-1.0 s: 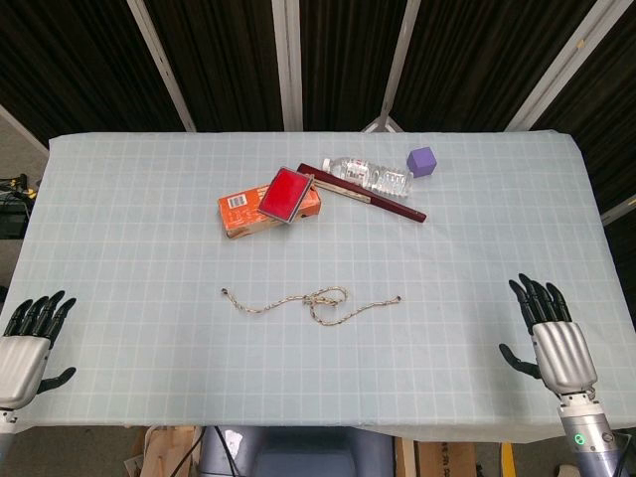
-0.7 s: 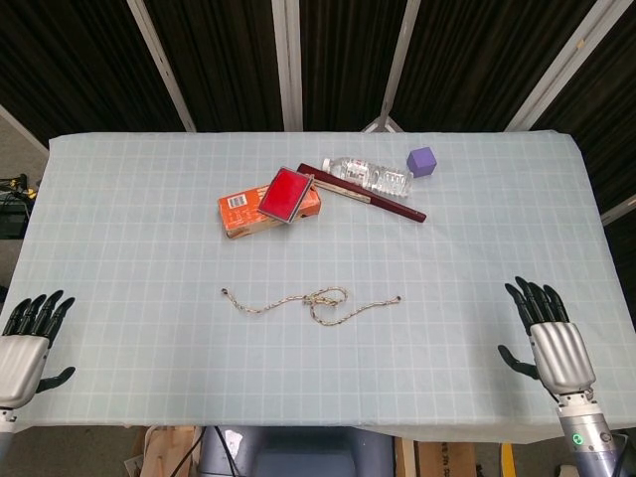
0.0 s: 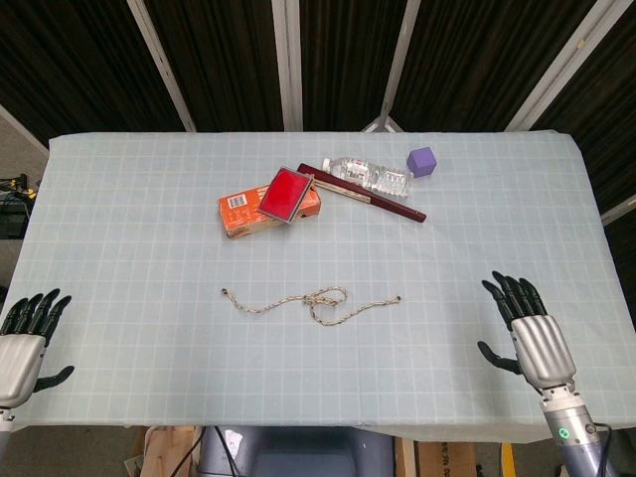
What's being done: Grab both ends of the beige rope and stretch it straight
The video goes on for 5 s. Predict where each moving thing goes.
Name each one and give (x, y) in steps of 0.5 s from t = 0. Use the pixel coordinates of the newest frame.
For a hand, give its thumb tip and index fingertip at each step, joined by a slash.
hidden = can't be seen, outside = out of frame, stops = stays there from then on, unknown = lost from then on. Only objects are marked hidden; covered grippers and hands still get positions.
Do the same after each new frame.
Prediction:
left robot hand: (73, 368)/(71, 296) (72, 366)/(69, 294) (75, 364)/(71, 292) (78, 362)/(75, 291) (78, 361)/(75, 290) (78, 360)/(73, 289) (78, 360)/(73, 289) (81, 359)/(80, 291) (116, 347)/(121, 293) (187, 319)/(195, 292) (230, 310)/(236, 297)
right robot hand: (479, 343)/(483, 281) (418, 321)/(412, 291) (396, 313)/(390, 285) (392, 311)/(387, 287) (386, 310)/(385, 297) (382, 307)/(380, 298) (380, 308)/(379, 302) (388, 308)/(387, 302) (399, 307)/(397, 301) stops

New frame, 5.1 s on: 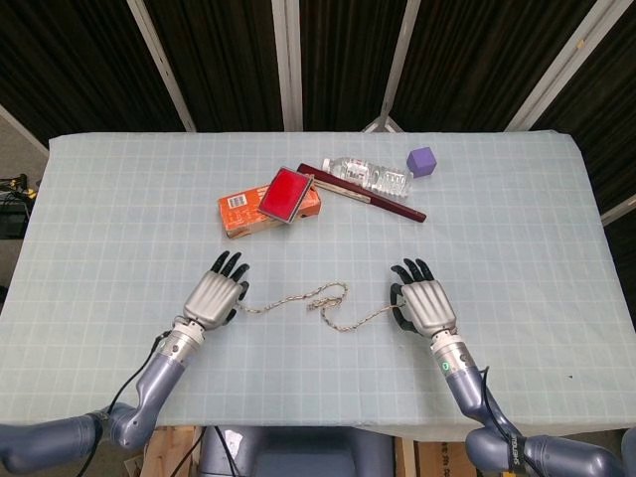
left robot hand: (235, 311)/(240, 299) (242, 312)/(247, 302) (242, 311)/(246, 303) (240, 309)/(244, 303) (237, 305)/(240, 300) (223, 300)/(226, 295) (190, 298)/(192, 293) (167, 301)/(170, 296) (156, 307)/(159, 302) (157, 312)/(159, 307) (154, 318)/(158, 304)
right robot hand: (396, 308)/(394, 303) (396, 308)/(395, 303) (397, 308)/(396, 302) (396, 308)/(396, 303) (399, 308)/(397, 303) (412, 303)/(410, 297) (445, 297)/(443, 291) (483, 289)/(482, 285) (494, 294)/(494, 289) (487, 299)/(487, 294) (484, 302)/(481, 285)

